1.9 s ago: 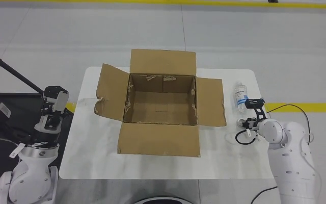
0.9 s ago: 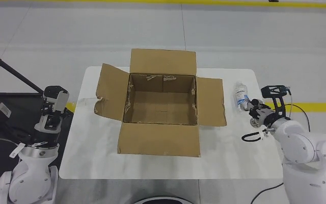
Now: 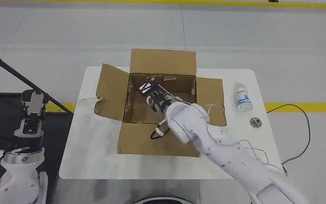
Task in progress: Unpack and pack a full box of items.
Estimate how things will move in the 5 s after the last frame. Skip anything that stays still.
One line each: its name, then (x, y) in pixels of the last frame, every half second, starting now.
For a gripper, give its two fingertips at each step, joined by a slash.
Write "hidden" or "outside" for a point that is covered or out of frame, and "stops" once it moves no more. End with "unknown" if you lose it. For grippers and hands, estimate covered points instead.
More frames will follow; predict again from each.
metal ring: (151, 101) (152, 104) hidden hidden (156, 106) stops
metal flange: (256, 122) (256, 122) (256, 122) (256, 122) hidden hidden (256, 122) (256, 122) (256, 122) (249, 113) (238, 98)
robot's right gripper: (154, 97)/(154, 97) (153, 100)/(154, 100) (153, 104)/(159, 99) (146, 105)/(155, 96) (185, 99)/(201, 89) (252, 104)/(276, 106) (254, 117)/(269, 120) (252, 117)/(266, 119) (251, 119)/(265, 122) (254, 120)/(259, 120) (255, 99)/(260, 100)

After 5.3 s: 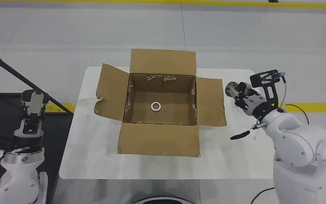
metal flange: (232, 89) (177, 104) (168, 106) (169, 106) hidden (170, 105) stops
plastic water bottle: hidden (242, 97) (242, 97) (242, 97) (242, 97) hidden (242, 96) (242, 87) (242, 79) (225, 76) (183, 85)
robot's right gripper: (230, 88)/(236, 86) (170, 103)/(174, 99) (166, 103)/(170, 101) (165, 105)/(172, 100) (161, 100)/(173, 91) (219, 83)/(255, 79) (231, 93)/(261, 91) (231, 99)/(256, 97) (236, 94)/(248, 94) (227, 77)/(241, 73) (172, 97)/(184, 86)

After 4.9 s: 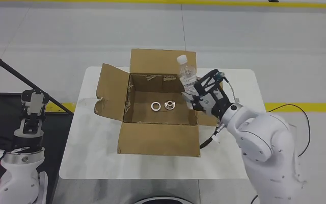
plastic water bottle: (189, 83) (160, 97) (164, 107) (163, 111) (162, 115) (161, 118) stops
robot's left gripper: (35, 91)/(37, 95) (35, 91)/(37, 95) (35, 91)/(37, 95) (35, 91)/(37, 95) (35, 91)/(37, 95) (35, 91)/(38, 93) (66, 101)/(73, 98) (93, 102)/(104, 101) (112, 103)/(126, 106) (127, 109)/(141, 112) (129, 110)/(145, 111)
robot's right gripper: (182, 93)/(195, 83) (158, 108)/(166, 97) (162, 115)/(168, 104) (162, 121)/(165, 109) (163, 124)/(165, 111) (161, 129)/(166, 101) (164, 109)/(183, 82) (182, 108)/(205, 84) (204, 95)/(224, 83) (229, 90)/(244, 90) (221, 97)/(234, 100)

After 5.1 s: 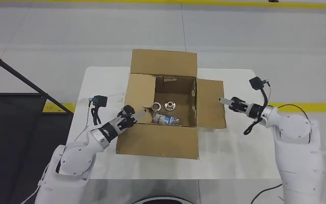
cardboard box: (164, 104) (162, 104) (161, 104) (160, 104) (160, 103) (160, 99) (161, 94) stops
robot's left gripper: (129, 110)/(145, 111) (119, 100)/(133, 102) (100, 109)/(104, 110) (108, 140)/(114, 142) (122, 145)/(125, 148) (124, 139)/(122, 144) (123, 122)/(124, 123) (127, 110)/(129, 104) (130, 107)/(136, 100) (132, 107)/(139, 99) (134, 106)/(140, 98)
robot's right gripper: (219, 99)/(231, 102) (218, 100)/(219, 103) (218, 96)/(209, 94) (187, 107)/(190, 96) (176, 114)/(185, 100) (177, 110)/(186, 97) (209, 99)/(209, 86) (206, 90)/(207, 84) (193, 59)/(202, 69) (189, 55)/(199, 66) (198, 49)/(197, 62)

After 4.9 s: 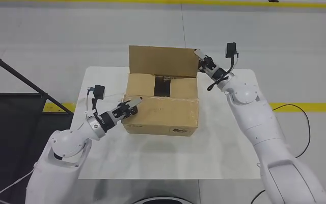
cardboard box: (161, 92) (161, 99) (161, 99) (161, 102) stops
robot's left gripper: (133, 106)/(140, 98) (133, 105)/(141, 97) (134, 104)/(142, 96) (136, 105)/(144, 96) (136, 104)/(144, 95) (137, 104)/(146, 95) (130, 100)/(138, 91) (105, 94)/(108, 83) (91, 100)/(90, 86) (103, 112)/(103, 98) (111, 106)/(106, 87)
robot's right gripper: (195, 50)/(197, 63) (211, 54)/(201, 65) (211, 69)/(204, 76) (204, 47)/(201, 58) (191, 68)/(191, 74) (184, 88)/(186, 93) (182, 90)/(186, 97) (187, 89)/(186, 95) (184, 89)/(185, 97) stops

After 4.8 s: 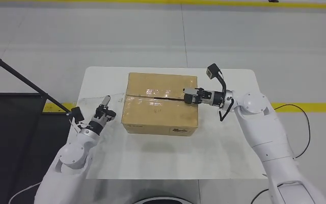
clear tape strip: (99, 100) (95, 99) (85, 89) (84, 91) (85, 90) (87, 88) (90, 85) (98, 82) (111, 82) (124, 83) (137, 85)
robot's left gripper: (111, 113)/(108, 96) (108, 98)/(101, 79) (94, 87)/(86, 70) (100, 85)/(84, 69) (99, 85)/(79, 69) (102, 80)/(82, 64) (109, 77)/(90, 63) (120, 76)/(107, 61) (134, 80)/(136, 69) (142, 83)/(153, 75) (149, 86)/(166, 82)
robot's right gripper: (184, 89)/(185, 97) (184, 89)/(185, 97) (184, 89)/(185, 97) (184, 90)/(185, 97) (185, 90)/(185, 96) (190, 86)/(188, 91) (198, 87)/(192, 90) (201, 89)/(195, 92) (202, 89)/(196, 93) (204, 89)/(197, 93) (207, 89)/(199, 93)

